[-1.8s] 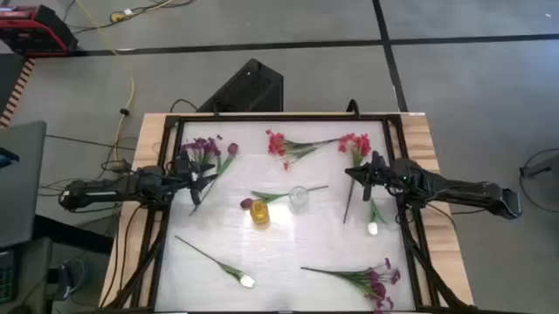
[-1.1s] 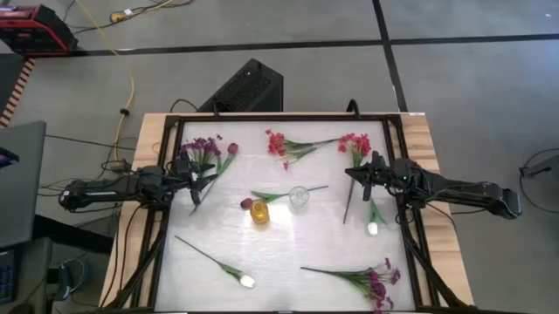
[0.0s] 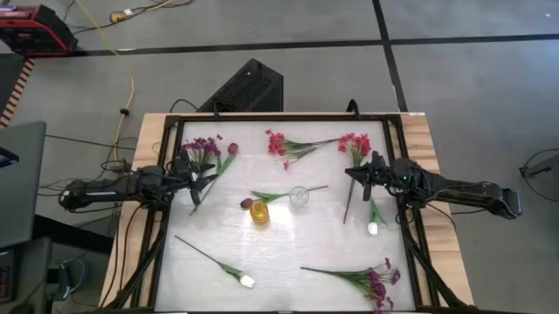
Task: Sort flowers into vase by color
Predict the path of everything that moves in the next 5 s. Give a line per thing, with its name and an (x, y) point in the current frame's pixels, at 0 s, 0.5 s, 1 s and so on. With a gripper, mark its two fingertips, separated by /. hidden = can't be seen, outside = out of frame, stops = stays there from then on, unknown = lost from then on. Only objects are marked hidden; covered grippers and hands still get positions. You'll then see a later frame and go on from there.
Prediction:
red flower bunch: (354, 160) (354, 160) (354, 160) (354, 160) (354, 160) (353, 160) (353, 160) (337, 138) (317, 117) (313, 151) (297, 154)
robot's left gripper: (215, 167)/(218, 175) (217, 170)/(218, 177) (215, 157)/(216, 162) (242, 167)/(244, 176) (253, 163)/(256, 172) (252, 166)/(255, 174) (252, 167)/(254, 176) (251, 168)/(254, 177) (250, 164)/(254, 172) stops
robot's right gripper: (345, 172)/(346, 171) (345, 171)/(345, 169) (346, 165)/(347, 163) (346, 169)/(348, 165) (353, 180)/(361, 177) (354, 184)/(362, 180) (348, 182)/(358, 176) (344, 165)/(345, 164) (316, 143)/(317, 142) (291, 168)/(291, 168) (272, 180)/(272, 179)

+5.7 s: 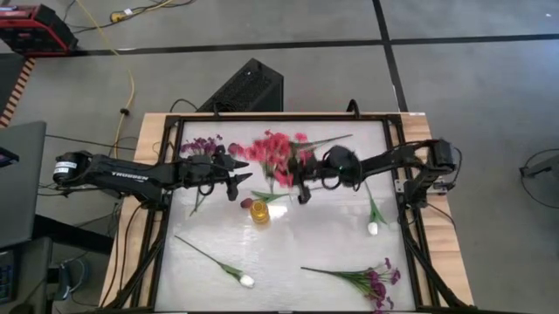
red flower bunch: (274, 158) (299, 145) (323, 133) (316, 142) (307, 152) stops
red flower bunch: (293, 147) (293, 147) (293, 147) (293, 147) (293, 147) (293, 147) (293, 147) (293, 147) (293, 147) (300, 135) (325, 66)
robot's right gripper: (269, 172)/(269, 171) (302, 151)/(302, 150) (308, 153)/(308, 153) (304, 163)/(304, 162) (299, 171)/(299, 167) (311, 187)/(309, 178) (328, 162)/(330, 151) (326, 140)/(329, 131) (325, 146)/(325, 137) (330, 144)/(330, 143) (343, 104)/(344, 104)

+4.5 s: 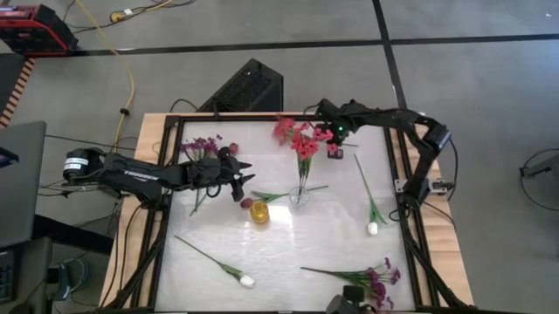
red flower bunch: (300, 135) (325, 66) (347, 92) (350, 138) (332, 158) (317, 164) (306, 165) (295, 167) (296, 172) (297, 178) (298, 182)
robot's right gripper: (330, 144)/(330, 143) (343, 104)/(344, 104) (349, 132)/(349, 132) (336, 184)/(336, 183) (310, 189)/(310, 189) (300, 190)/(300, 190) (299, 189)/(300, 189) (299, 192)/(299, 191) (299, 196)/(299, 190) (315, 200)/(316, 188) (356, 194)/(350, 184)

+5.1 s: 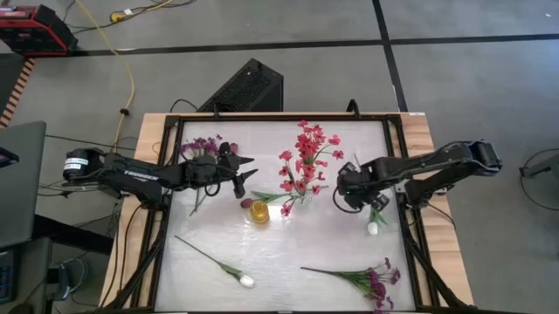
red flower bunch: (299, 182) (299, 182) (299, 182) (299, 182) (299, 182) (299, 182) (295, 183) (290, 185) (286, 190) stops
white tulip: (372, 208) (372, 208) (372, 208) (348, 213) (345, 201) (339, 186) (325, 180) (314, 181) stops
robot's left gripper: (254, 160)/(258, 169) (254, 161)/(257, 169) (254, 160)/(257, 169) (254, 160)/(257, 169) (254, 160)/(257, 169) (254, 160)/(257, 169) (254, 160)/(257, 169) (254, 160)/(257, 169) (254, 160)/(257, 169) (254, 160)/(257, 169) (248, 190)/(249, 198)
robot's right gripper: (362, 193)/(353, 184) (376, 190)/(364, 189) (374, 198)/(366, 196) (359, 201)/(359, 201) (342, 217)/(342, 217) (324, 195)/(324, 195) (315, 190)/(315, 190) (308, 192)/(308, 191) (308, 195)/(307, 189) (325, 204)/(323, 191) (338, 234)/(333, 222)

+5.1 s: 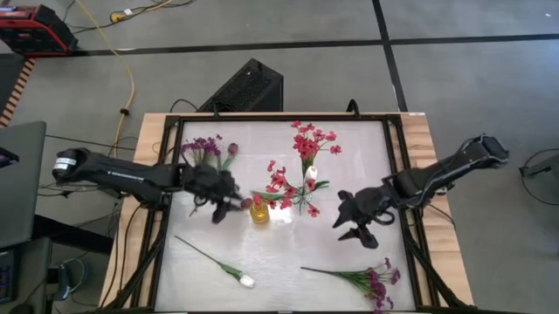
white tulip: (227, 268) (227, 268) (227, 268) (228, 267) (245, 259) (257, 257) (273, 270) (295, 280) (304, 257) (319, 224) (333, 192)
robot's left gripper: (244, 203)/(243, 212) (224, 243)/(221, 252) (212, 253)/(209, 262) (212, 255)/(211, 259) (237, 244)/(237, 244) (250, 251)/(250, 251) (267, 260)/(267, 260) (284, 269)/(284, 269) (280, 250)/(280, 253) (260, 232)/(261, 240) (228, 188)/(229, 195)
robot's right gripper: (339, 240)/(334, 228) (334, 251)/(329, 239) (330, 252)/(324, 240) (335, 261)/(328, 249) (330, 264)/(322, 252) (309, 261)/(302, 249) (282, 266)/(276, 255) (277, 270)/(273, 260) (277, 255)/(277, 254) (312, 215)/(312, 214) (318, 189)/(319, 188)

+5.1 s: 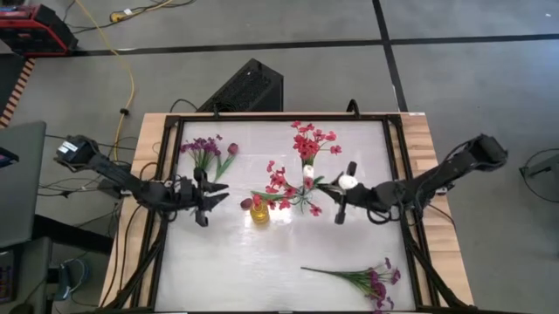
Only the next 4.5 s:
red flower bunch: (309, 150) (309, 150) (313, 151) (300, 150) (298, 152) (296, 153) (297, 154) (299, 153) (304, 154) (306, 154)
red flower bunch: (286, 190) (286, 190) (286, 190) (294, 190) (300, 190) (305, 190) (312, 190) (309, 189) (298, 190) (298, 191)
white tulip: (336, 186) (330, 177) (331, 175) (326, 175) (324, 169) (323, 163) (320, 162) (322, 164) (324, 174) (326, 176)
robot's left gripper: (229, 188)/(229, 194) (237, 193)/(238, 200) stops
robot's right gripper: (316, 186)/(317, 186) (311, 184)/(312, 183) (313, 183)/(313, 183) (309, 184)/(309, 183) (309, 179)/(309, 179) (308, 180)/(308, 179) (309, 181)/(309, 180) (309, 182)/(309, 180) (308, 191)/(310, 181) (328, 193)/(330, 181)

